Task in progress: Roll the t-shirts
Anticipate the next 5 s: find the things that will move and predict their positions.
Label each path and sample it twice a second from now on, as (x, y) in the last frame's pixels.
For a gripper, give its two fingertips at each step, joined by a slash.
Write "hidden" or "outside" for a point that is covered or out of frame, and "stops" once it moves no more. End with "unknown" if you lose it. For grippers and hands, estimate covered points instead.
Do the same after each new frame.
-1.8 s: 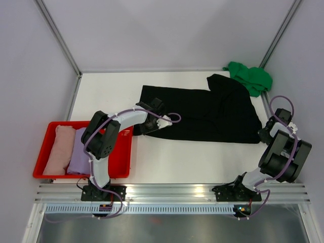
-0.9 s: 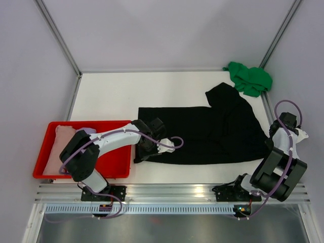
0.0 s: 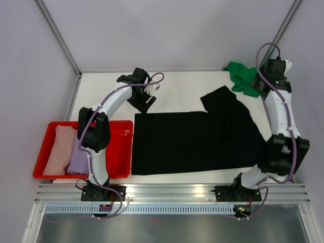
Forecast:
black t-shirt: (205, 138) (205, 138) (205, 138) (205, 138) (203, 139) (201, 143) (201, 149) stops
robot's left gripper: (136, 107)/(145, 114) (129, 112)/(138, 117) (132, 115)/(139, 118) (139, 117)/(139, 117) (139, 112)/(139, 112) (137, 120)/(137, 120) (136, 130)/(136, 130) (135, 133)/(135, 133) (136, 139)/(136, 139) (136, 136)/(136, 141) (139, 129)/(141, 134)
robot's right gripper: (256, 86)/(267, 92) (236, 92)/(246, 95) (231, 95)/(238, 97) (232, 98)/(232, 98) (240, 97)/(240, 97) (258, 123)/(258, 123) (261, 145)/(261, 145) (264, 148)/(264, 148) (265, 149)/(265, 149) (265, 143)/(271, 151) (242, 115)/(248, 118)

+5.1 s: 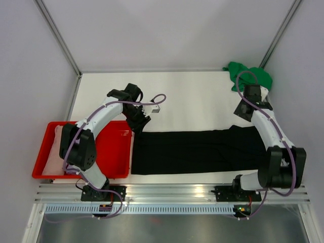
robot's left gripper: (139, 129)/(141, 133) (138, 133)/(141, 137) (138, 133)/(141, 137) (141, 136)/(143, 140) (140, 137)/(142, 141) stops
robot's right gripper: (239, 114)/(245, 117) (222, 113)/(224, 114) (218, 128)/(218, 128) (217, 141)/(217, 141) (218, 146)/(218, 146) (223, 128)/(230, 130) (222, 131)/(231, 134) (226, 141)/(226, 141) (225, 146)/(225, 146) (219, 148)/(228, 151) (247, 124)/(255, 131)

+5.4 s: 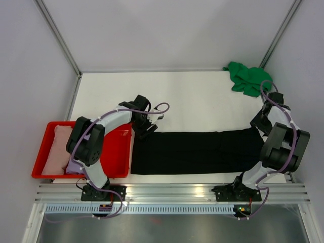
black t-shirt: (200, 152) (200, 152) (201, 151) (201, 152) (198, 148) (191, 139) (181, 129) (181, 129) (179, 127) (178, 124) (178, 124)
robot's left gripper: (141, 133)/(146, 140) (141, 136)/(142, 136) (142, 136)/(142, 136) (141, 133)/(143, 135) (142, 131)/(143, 134) (140, 131)/(142, 134) (139, 135)/(141, 138) (140, 138)/(142, 141) (142, 159)/(144, 162) (147, 161)/(149, 166) (143, 145)/(147, 150)
robot's right gripper: (254, 129)/(263, 135) (258, 131)/(258, 131) (261, 131)/(261, 131) (265, 133)/(266, 133) (248, 139)/(248, 139) (227, 109)/(227, 109) (210, 87)/(210, 87) (228, 100)/(232, 104) (220, 92)/(220, 92) (209, 81)/(213, 86) (209, 105)/(216, 108)

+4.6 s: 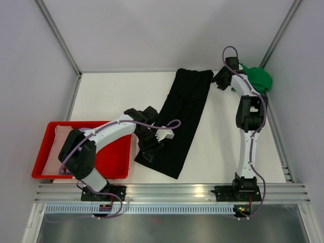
black t-shirt: (178, 124) (178, 124) (178, 124) (180, 124) (187, 128) (187, 128) (187, 128) (189, 128) stops
robot's left gripper: (149, 155)/(151, 161) (143, 143)/(146, 148) (139, 144)/(143, 150) (137, 145)/(141, 150) (150, 153)/(151, 161) (152, 170)/(149, 179) (153, 171)/(150, 179) (161, 169)/(157, 177) (164, 173)/(160, 181) (166, 173)/(163, 180) (166, 175)/(166, 175)
robot's right gripper: (214, 82)/(219, 87) (197, 126)/(204, 129) (184, 157)/(190, 157) (191, 155)/(191, 155) (204, 161)/(207, 161) (203, 156)/(209, 158) (202, 170)/(206, 173) (207, 169)/(207, 169) (211, 169)/(211, 169) (207, 150)/(212, 152) (207, 121)/(216, 118)

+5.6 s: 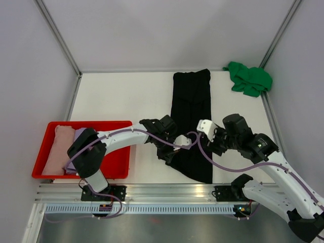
robot's left gripper: (170, 162)/(170, 162) (169, 157)/(169, 157) (167, 158)/(167, 158) (166, 159)/(166, 159) (165, 160)/(165, 160) (165, 159)/(165, 159) (164, 156)/(164, 156) stops
robot's right gripper: (207, 147)/(211, 136) (194, 137)/(201, 129) (201, 168)/(208, 169) (205, 179)/(213, 182) (206, 178)/(208, 179) (205, 163)/(205, 163) (209, 156)/(211, 158) (209, 150)/(213, 151) (197, 132)/(204, 128) (207, 163)/(207, 152) (199, 170)/(198, 159)

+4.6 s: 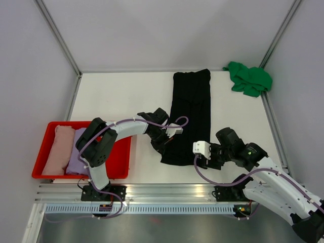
robot's right gripper: (205, 165)/(206, 154) (198, 170)/(198, 159) (199, 170)/(198, 159) (200, 162)/(201, 157) (202, 162)/(202, 162) (203, 165)/(203, 165) (201, 152)/(202, 147) (202, 140)/(203, 140) (197, 147)/(197, 147) (199, 162)/(199, 162) (203, 166)/(203, 166)

